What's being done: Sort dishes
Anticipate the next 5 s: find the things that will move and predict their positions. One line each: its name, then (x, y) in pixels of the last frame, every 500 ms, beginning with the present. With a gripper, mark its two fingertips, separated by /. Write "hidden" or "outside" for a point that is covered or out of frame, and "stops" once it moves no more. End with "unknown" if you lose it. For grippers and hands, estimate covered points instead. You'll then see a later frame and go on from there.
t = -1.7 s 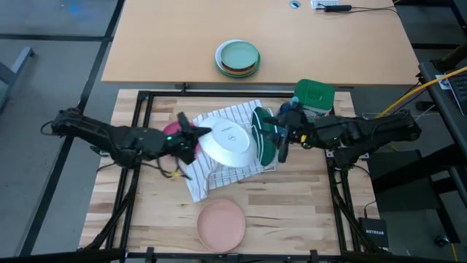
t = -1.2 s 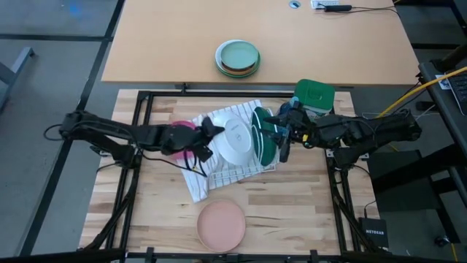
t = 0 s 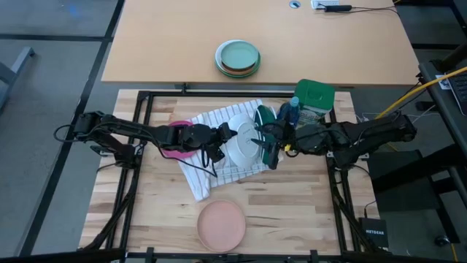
magenta plate: (180, 140) (180, 140) (180, 140) (180, 140) (180, 140) (180, 140) (180, 140) (179, 140) (177, 140) (185, 138) (193, 136)
robot's left gripper: (236, 131)/(236, 131) (237, 130)/(235, 131) (236, 127)/(234, 129) (229, 124)/(228, 127) (198, 146)/(199, 150) (180, 157)/(182, 162) (178, 155)/(179, 161) (177, 154)/(178, 157) (183, 157)/(183, 158) (183, 150)/(183, 150) (180, 143)/(180, 143)
robot's right gripper: (251, 139)/(254, 129) (246, 143)/(249, 133) (245, 147)/(248, 138) (245, 148)/(248, 139) (246, 157)/(248, 147) (245, 157)/(248, 147) (245, 157)/(247, 147) (246, 157)/(248, 147) (245, 154)/(248, 144) (246, 151)/(248, 141) (246, 149)/(249, 139)

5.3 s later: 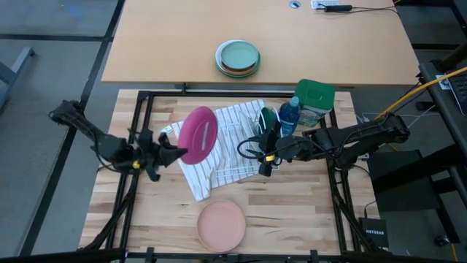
magenta plate: (198, 135) (226, 145) (228, 137) (228, 142) (229, 142) (232, 141) (237, 140) stops
robot's left gripper: (187, 149)/(187, 149) (218, 155)/(218, 155) (225, 142)/(225, 142) (225, 139)/(226, 139) (226, 140)/(228, 141) (225, 132)/(228, 133) (225, 134)/(229, 138) (225, 173)/(225, 182) (203, 210)/(200, 219) (198, 216)/(193, 223) (203, 222)/(197, 228)
robot's right gripper: (246, 149)/(249, 139) (247, 144)/(250, 134) (248, 143)/(251, 133) (247, 144)/(250, 134) (247, 144)/(250, 134) (247, 144)/(250, 134) (247, 147)/(249, 137) (250, 153)/(252, 143) (253, 176)/(252, 165) (251, 175)/(252, 166) (248, 176)/(249, 167)

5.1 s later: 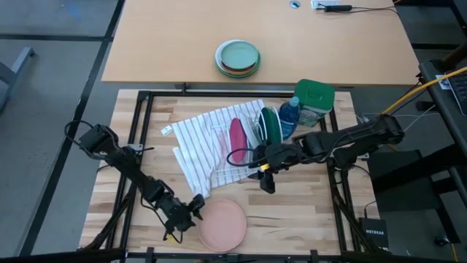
light pink plate: (223, 226) (220, 226) (222, 215) (223, 200) (223, 181) (221, 146) stops
robot's left gripper: (203, 219)/(197, 224) (205, 214)/(199, 218) (202, 219)/(202, 219) (207, 222)/(207, 222) (213, 199)/(213, 199) (217, 156)/(217, 156) (225, 142)/(226, 142) (225, 141)/(228, 143) (222, 138)/(227, 143) (219, 141)/(223, 147) (196, 136)/(199, 143)
robot's right gripper: (248, 177)/(248, 168) (247, 178)/(248, 169) (247, 178)/(248, 169) (241, 173)/(242, 164) (253, 157)/(254, 146) (275, 136)/(277, 125) (276, 139)/(278, 128) (276, 139)/(278, 128) (276, 139)/(278, 128) (276, 139)/(278, 128) (283, 136)/(285, 126)

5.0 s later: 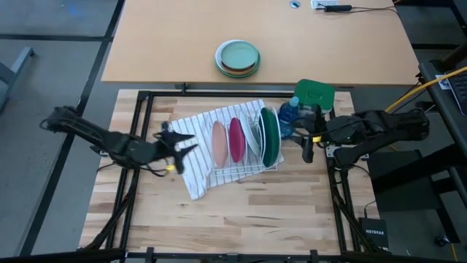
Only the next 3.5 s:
robot's left gripper: (196, 136)/(199, 143) (179, 129)/(183, 136) (169, 119)/(173, 125) (170, 124)/(174, 130) (171, 127)/(174, 133) stops
robot's right gripper: (283, 136)/(285, 126) (282, 145)/(284, 137) (295, 141)/(297, 133) (297, 146)/(297, 139) (291, 152)/(292, 145) stops

